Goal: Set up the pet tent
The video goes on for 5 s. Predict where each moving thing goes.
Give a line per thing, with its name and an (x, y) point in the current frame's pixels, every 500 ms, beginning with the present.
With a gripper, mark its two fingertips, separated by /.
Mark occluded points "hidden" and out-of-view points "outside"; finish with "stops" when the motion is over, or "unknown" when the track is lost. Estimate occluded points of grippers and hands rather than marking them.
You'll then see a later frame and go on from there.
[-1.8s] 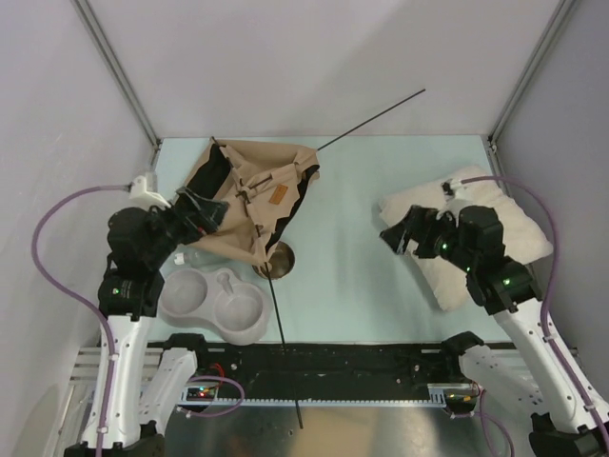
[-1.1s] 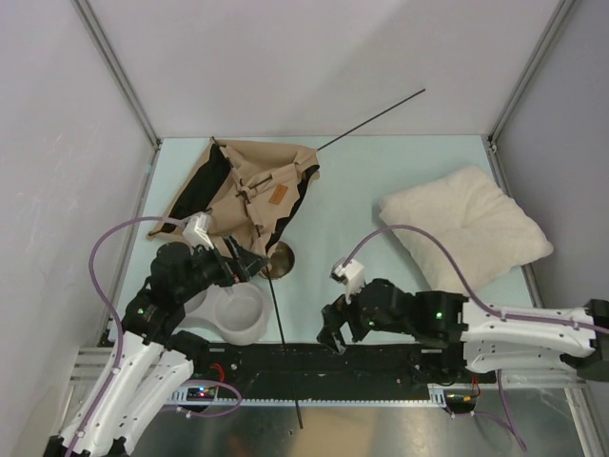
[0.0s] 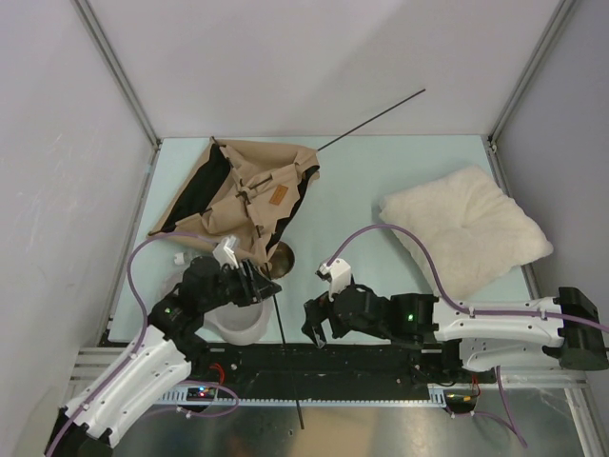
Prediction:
tan pet tent with black poles: (242, 197) (242, 197) (244, 188) (244, 184) (244, 180) (244, 178) (244, 176) stops
robot's left gripper: (271, 290)/(280, 287) (281, 286)/(283, 286) (283, 267)/(283, 267) (285, 254)/(285, 254) (286, 247)/(286, 247) (288, 243)/(288, 243) (289, 236)/(289, 236) (281, 238)/(293, 230) (268, 233)/(291, 227) (246, 237)/(269, 236) (245, 247)/(271, 246)
robot's right gripper: (303, 329)/(329, 309) (301, 328)/(327, 307) (301, 327)/(326, 307) (297, 339)/(316, 317) (295, 346)/(308, 329) (297, 341)/(304, 334) (306, 340)/(307, 340) (311, 340)/(311, 340) (311, 335)/(311, 335) (313, 316)/(313, 316) (307, 300)/(307, 300)

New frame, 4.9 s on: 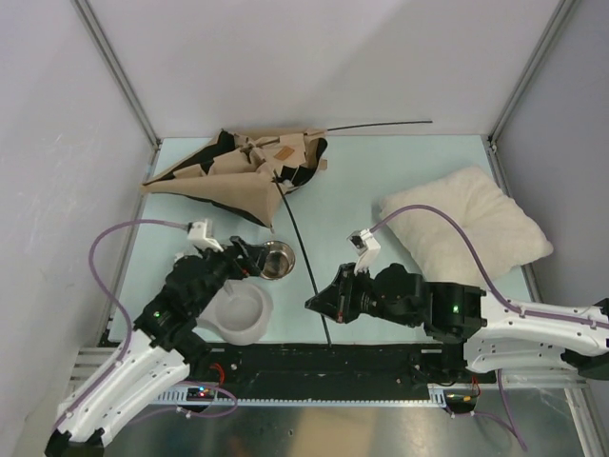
robot's left gripper: (243, 246)/(269, 245) (253, 234)/(279, 236) (263, 233)/(279, 233) (266, 231)/(272, 231) (267, 229)/(280, 229) (271, 228)/(276, 228) (269, 225)/(270, 225) (269, 223)/(269, 223) (271, 232)/(271, 232) stops
robot's right gripper: (308, 302)/(308, 302) (300, 297)/(300, 297) (295, 296)/(295, 296) (295, 297)/(295, 297) (296, 297)/(296, 297) (296, 297)/(296, 297) (296, 297)/(296, 297) (296, 297)/(296, 297) (282, 292)/(282, 292) (267, 274)/(267, 274) (267, 263)/(267, 263)

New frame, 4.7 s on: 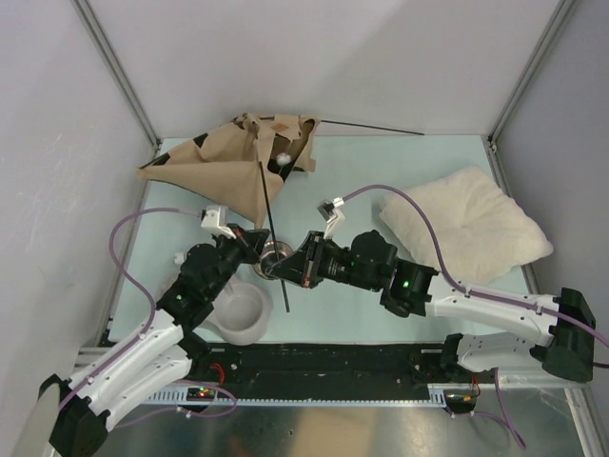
tan pet tent with black poles: (236, 166) (235, 160) (233, 157) (228, 154) (225, 153) (225, 152) (229, 153) (229, 154) (236, 158) (239, 161) (240, 163)
robot's left gripper: (268, 231)/(268, 231) (268, 234)/(268, 234) (268, 242)/(268, 242) (265, 249)/(265, 249) (266, 255)/(266, 255) (269, 254)/(269, 254) (268, 257)/(268, 257) (266, 261)/(266, 261) (268, 268)/(268, 268) (269, 272)/(269, 272) (268, 275)/(268, 275)
robot's right gripper: (268, 267)/(268, 267) (265, 258)/(265, 258) (254, 249)/(254, 249) (239, 242)/(239, 242) (243, 236)/(243, 236) (234, 232)/(234, 232) (227, 235)/(227, 235) (227, 240)/(228, 240) (233, 248)/(242, 242) (238, 262)/(251, 254) (250, 273)/(256, 269)

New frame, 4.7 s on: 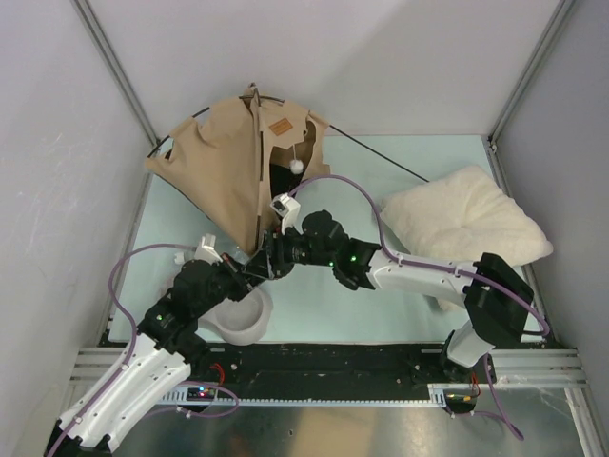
robot's left gripper: (268, 274)/(268, 274) (268, 275)/(268, 275) (268, 276)/(268, 276) (267, 275)/(267, 275) (263, 267)/(263, 267) (262, 265)/(262, 265) (262, 263)/(262, 263) (262, 262)/(262, 262) (261, 263)/(261, 263) stops
robot's right gripper: (243, 267)/(255, 260) (249, 272)/(255, 269) (249, 272)/(250, 272) (251, 269)/(251, 269) (257, 255)/(257, 255) (251, 244)/(251, 244) (252, 235)/(252, 235) (249, 230)/(249, 230) (251, 231)/(251, 231) stops

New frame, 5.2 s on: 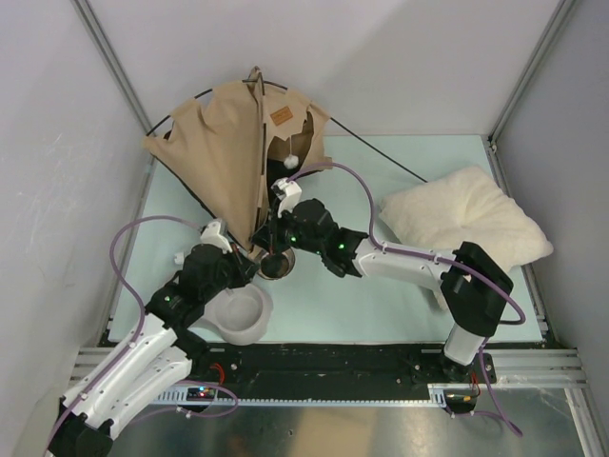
tan pet tent with black poles: (239, 156) (236, 157) (236, 157) (240, 155) (238, 155) (230, 156) (223, 163) (225, 167) (221, 171) (215, 172) (201, 164)
robot's left gripper: (258, 265)/(258, 265) (256, 267)/(256, 267) (253, 269)/(255, 269) (236, 257)/(251, 257) (170, 187)/(208, 179) (198, 178)/(234, 171) (207, 187)/(229, 181) (222, 185)/(222, 185) (221, 172)/(221, 172) (208, 160)/(208, 160) (200, 155)/(200, 155)
robot's right gripper: (253, 236)/(253, 236) (248, 241)/(248, 241) (250, 243)/(250, 243) (258, 242)/(258, 242) (261, 245)/(261, 245) (253, 252)/(253, 252) (254, 261)/(254, 261) (249, 272)/(257, 264) (252, 250)/(281, 226) (314, 196)/(350, 180) (387, 161)/(428, 151)

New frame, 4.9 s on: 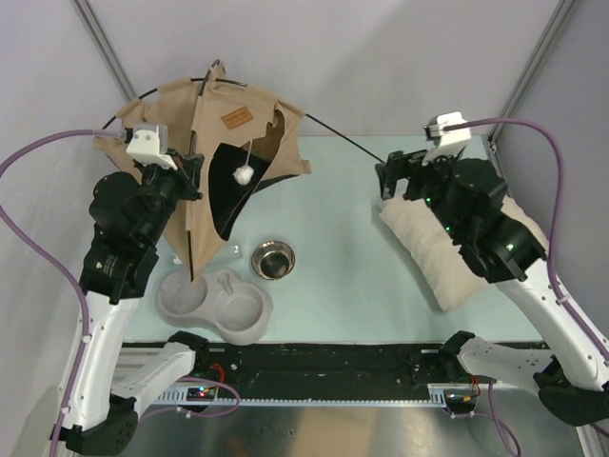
tan pet tent with black poles: (203, 163) (193, 169) (192, 169) (197, 165) (203, 141) (247, 150) (260, 150) (247, 164) (236, 171) (239, 180) (237, 182)
robot's left gripper: (200, 154)/(200, 154) (180, 155)/(180, 155) (174, 153)/(174, 153) (189, 146)/(189, 146) (179, 127)/(179, 127) (226, 137)/(226, 137) (237, 133)/(237, 133) (209, 147)/(209, 147) (183, 156)/(184, 156) (183, 165)/(185, 165) (177, 165)/(189, 166)
robot's right gripper: (377, 165)/(417, 154) (375, 172)/(408, 156) (363, 180)/(385, 164) (367, 178)/(393, 159) (368, 163)/(400, 144) (400, 152)/(439, 126) (397, 170)/(430, 146) (390, 171)/(422, 156) (385, 181)/(418, 175) (373, 194)/(402, 185) (370, 209)/(380, 204)

